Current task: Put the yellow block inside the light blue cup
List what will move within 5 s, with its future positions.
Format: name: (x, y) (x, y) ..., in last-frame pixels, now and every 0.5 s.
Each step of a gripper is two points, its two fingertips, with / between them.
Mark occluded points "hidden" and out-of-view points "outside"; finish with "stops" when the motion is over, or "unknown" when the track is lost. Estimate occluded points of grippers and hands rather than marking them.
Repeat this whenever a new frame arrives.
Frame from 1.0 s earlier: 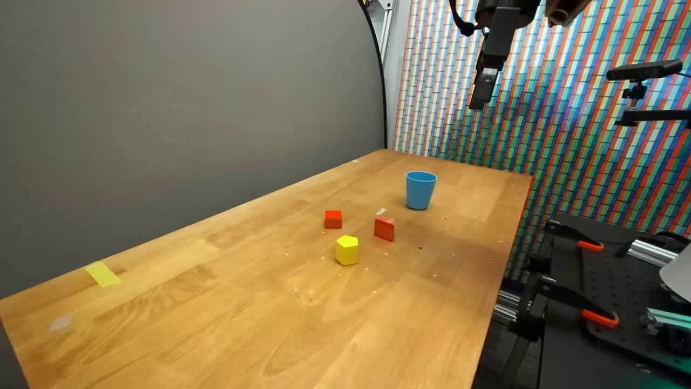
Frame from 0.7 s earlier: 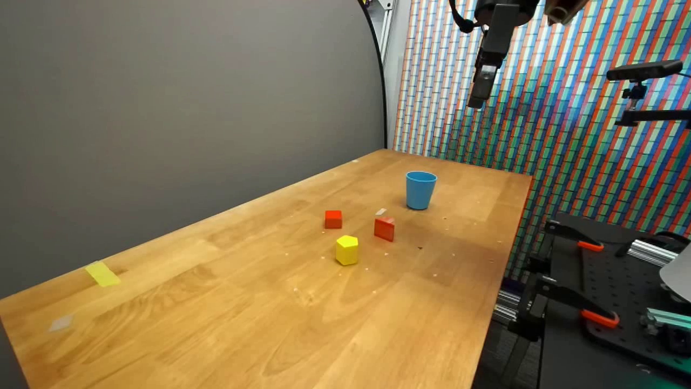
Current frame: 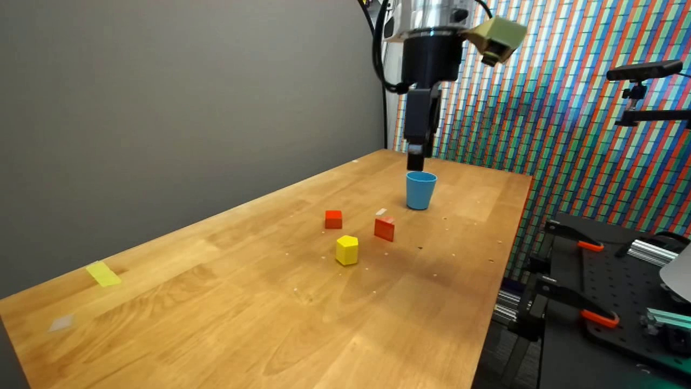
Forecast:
yellow block: (347, 251) (347, 251) (347, 251) (347, 251) (350, 226) (379, 173) (418, 141) (430, 151) (423, 174) hidden hidden
gripper: (424, 157)/(415, 170) (372, 199)/(354, 219) (356, 227)/(335, 248) (351, 250)/(337, 262) (352, 242)/(338, 250) (378, 169)/(362, 172) (428, 142)/(412, 142) (440, 156)/(424, 157) (427, 168)/(412, 169) (423, 165)/(392, 166) (432, 137)/(397, 144)

